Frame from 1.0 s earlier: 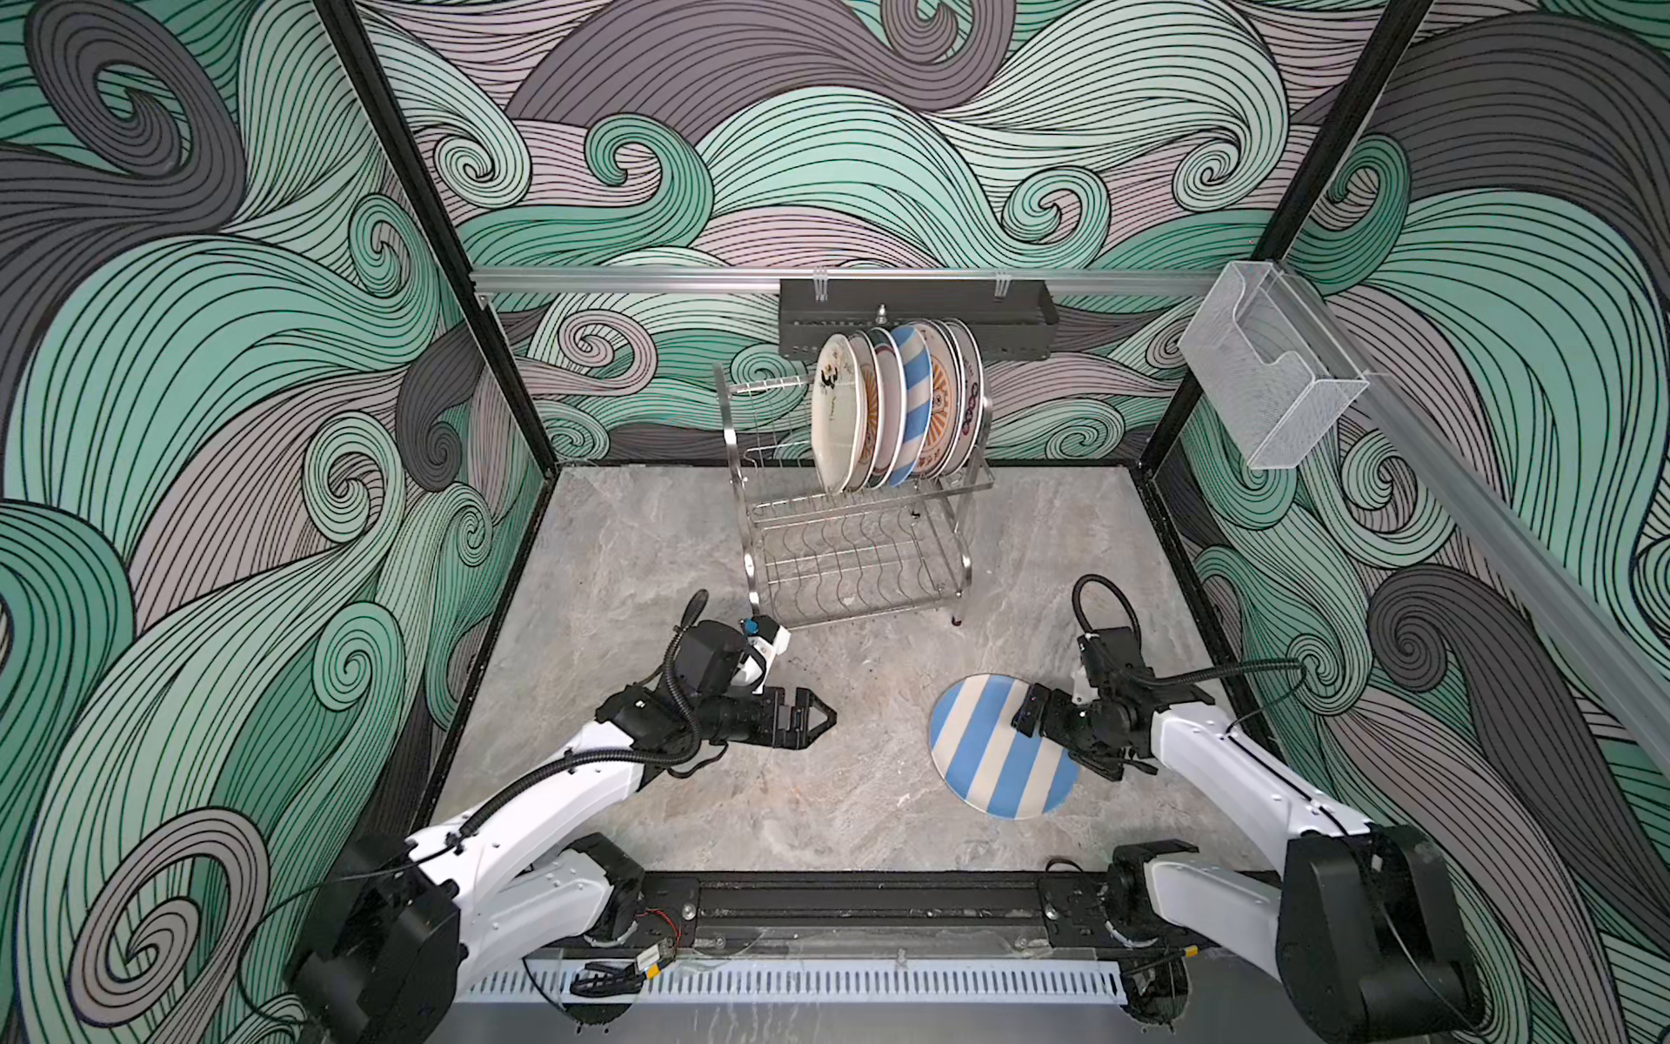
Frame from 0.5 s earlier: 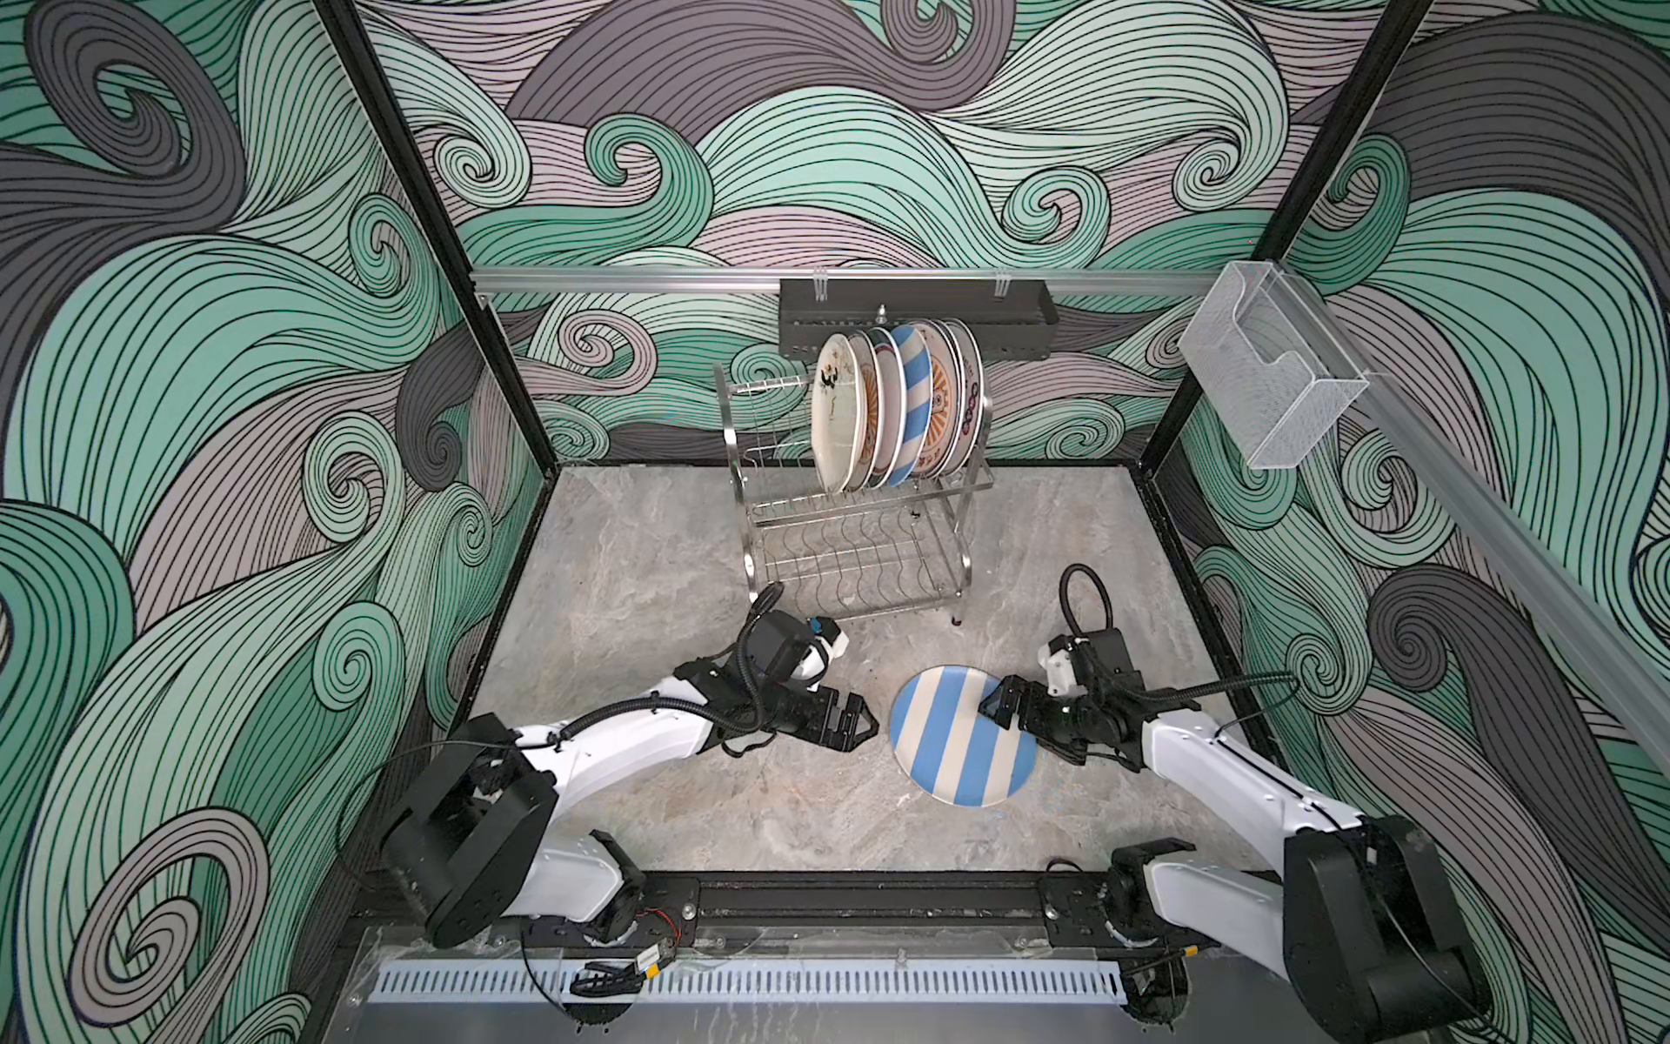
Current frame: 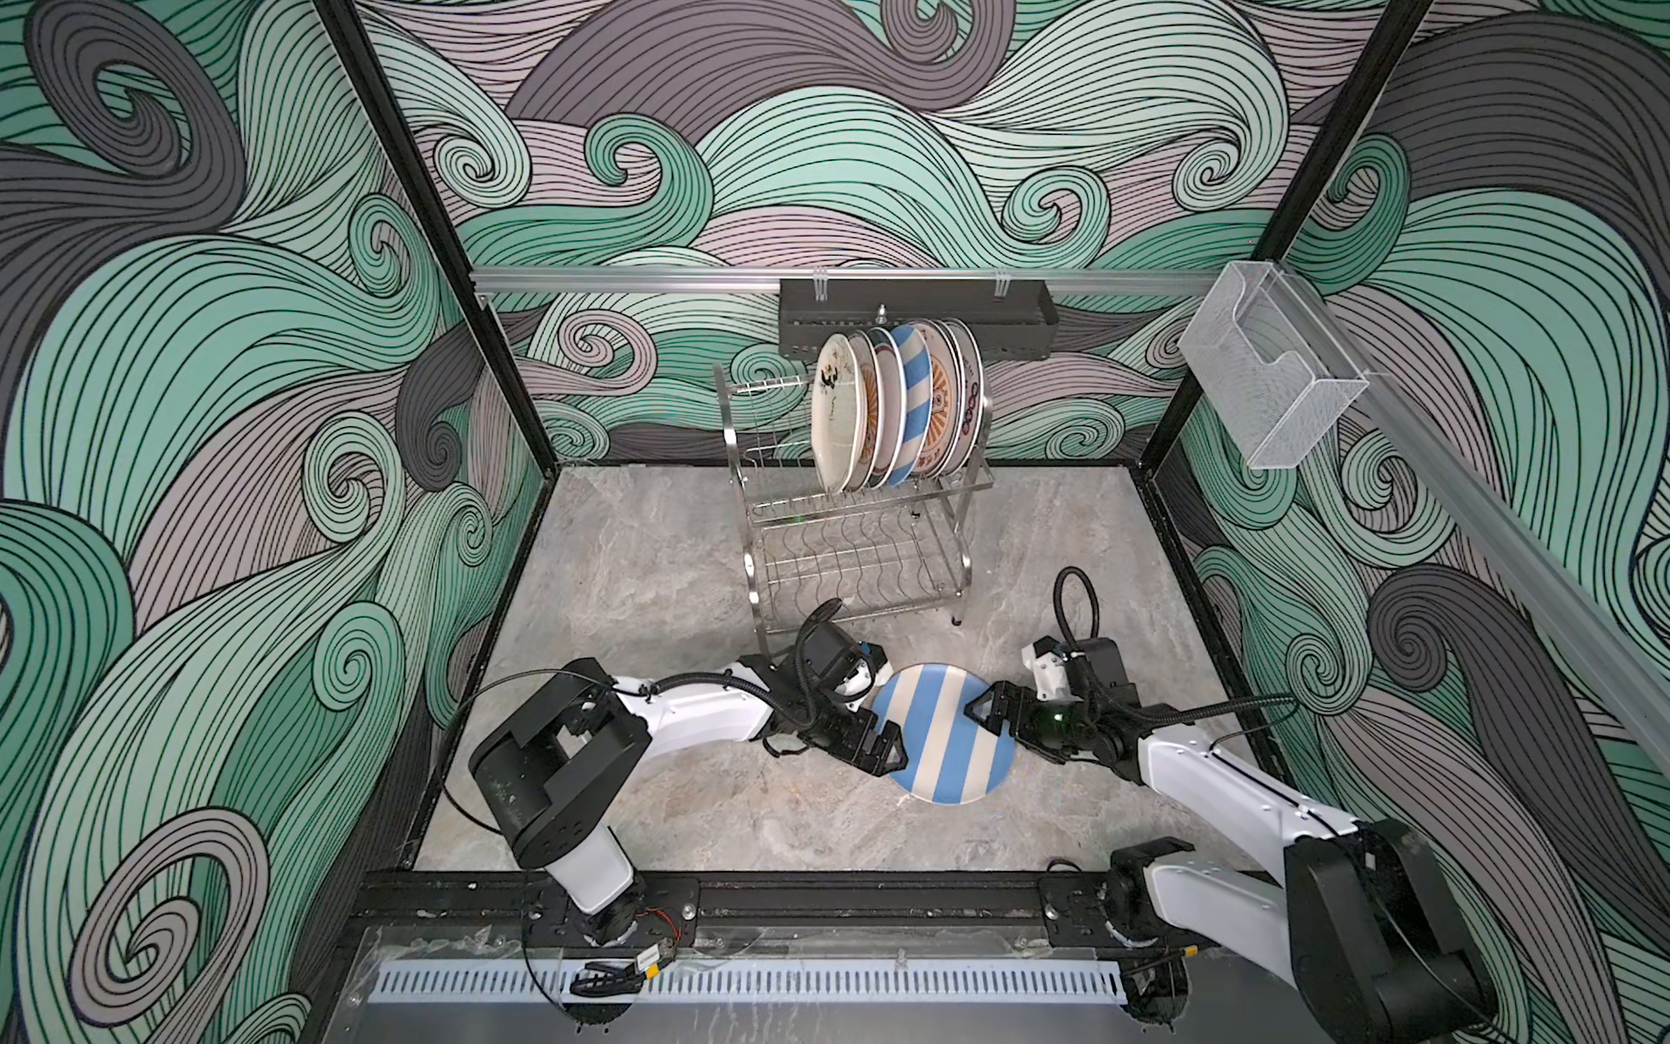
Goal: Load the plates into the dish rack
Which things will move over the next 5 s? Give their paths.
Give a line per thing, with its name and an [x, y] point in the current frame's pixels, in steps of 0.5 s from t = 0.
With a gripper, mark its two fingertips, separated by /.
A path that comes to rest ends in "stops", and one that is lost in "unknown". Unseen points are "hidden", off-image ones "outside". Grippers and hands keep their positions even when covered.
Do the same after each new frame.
blue and white striped plate: [942, 733] [939, 733] [939, 736] [942, 740] [940, 733] [939, 718] [895, 636] [830, 509] [796, 391] [818, 360] [814, 355]
robot's left gripper: [857, 738]/[905, 760] [866, 733]/[914, 756] [872, 729]/[918, 753] [874, 729]/[920, 753] [866, 734]/[913, 759] [842, 702]/[892, 729] [717, 638]/[775, 648] [696, 651]/[750, 651] [701, 655]/[754, 658] stops
robot's right gripper: [965, 715]/[1008, 736] [961, 713]/[1000, 733] [954, 735]/[979, 754] [973, 739]/[988, 751] [978, 733]/[984, 738] [982, 716]/[984, 718] [956, 629]/[958, 629] [865, 491]/[867, 490] [827, 398]/[831, 397] [867, 375]/[872, 375] [842, 375]/[847, 374]

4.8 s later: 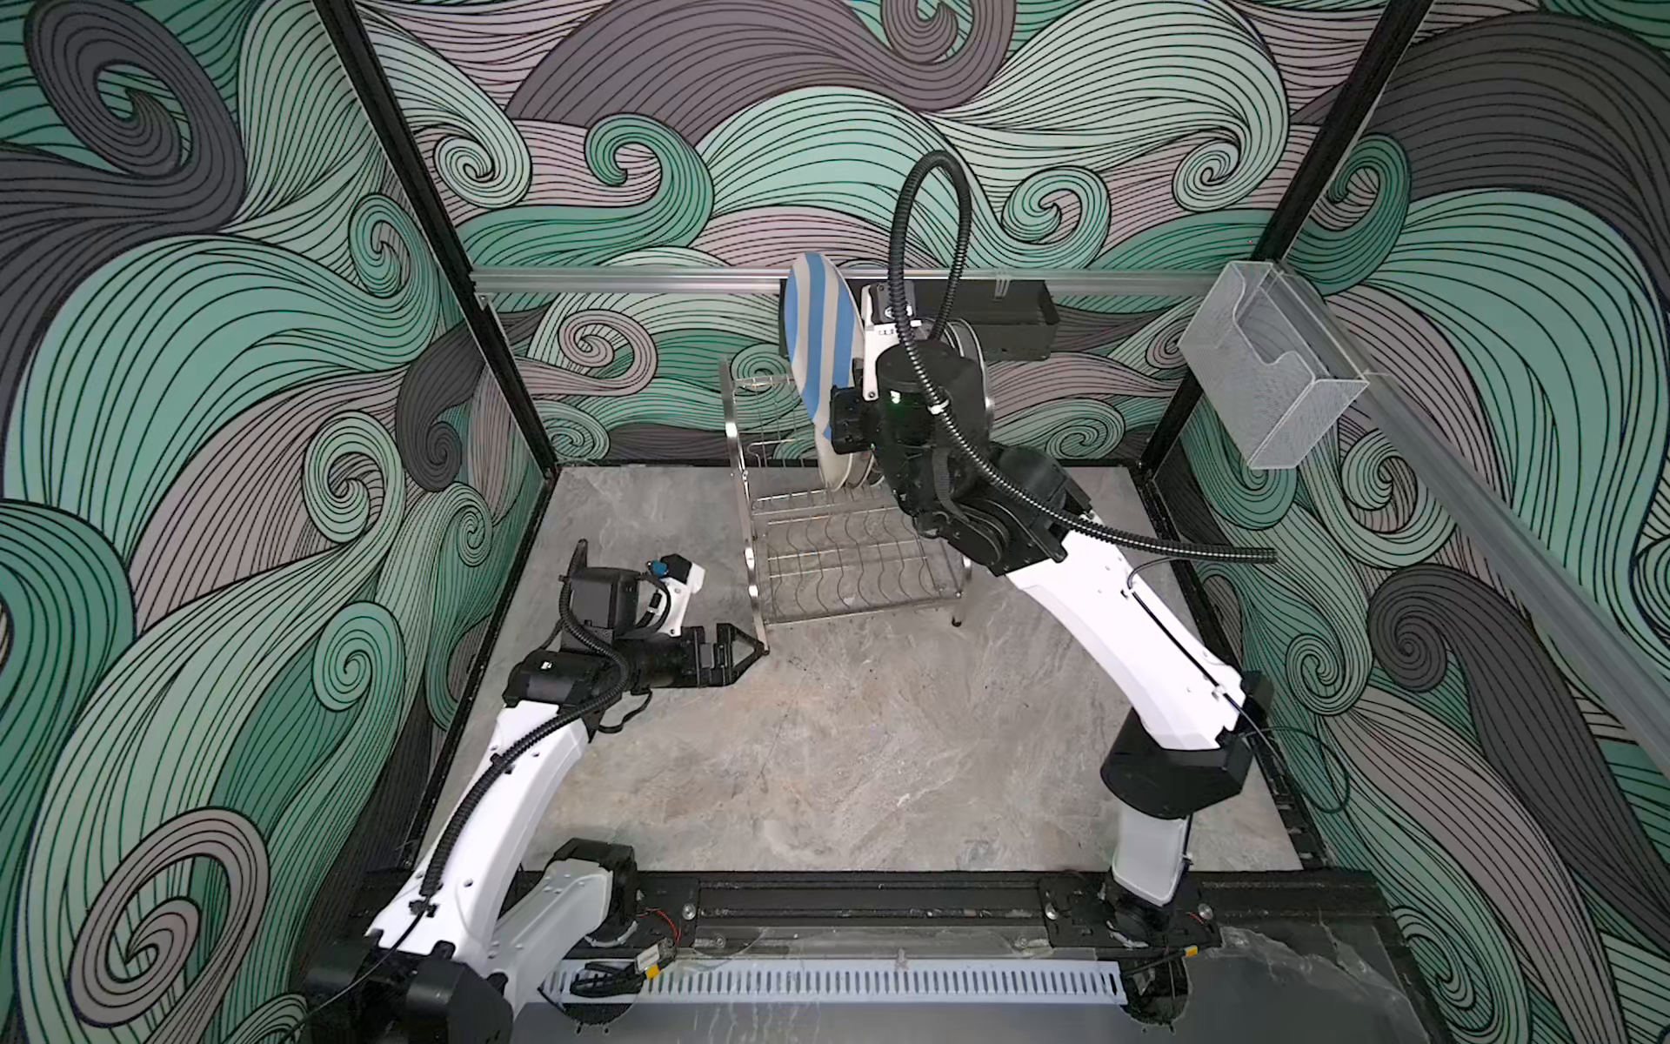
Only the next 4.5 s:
blue and white striped plate: [819, 347] [806, 368] [811, 382] [816, 396] [820, 403] stops
robot's left gripper: [715, 649]/[764, 649] [714, 654]/[764, 655] [715, 656]/[764, 657] [715, 657]/[764, 657] [715, 659]/[764, 659] [713, 658]/[763, 658] [690, 652]/[746, 654] [616, 651]/[681, 635] [561, 646]/[623, 623] [605, 608]/[663, 601]
robot's right gripper: [858, 362]/[862, 362] [834, 387]/[838, 387] [838, 386]/[842, 386] [834, 403]/[838, 403] [817, 412]/[838, 409] [800, 413]/[843, 404] [943, 416]/[1009, 403] [1057, 563]/[1140, 561] [1087, 623]/[1158, 641] [1045, 603]/[1109, 610]

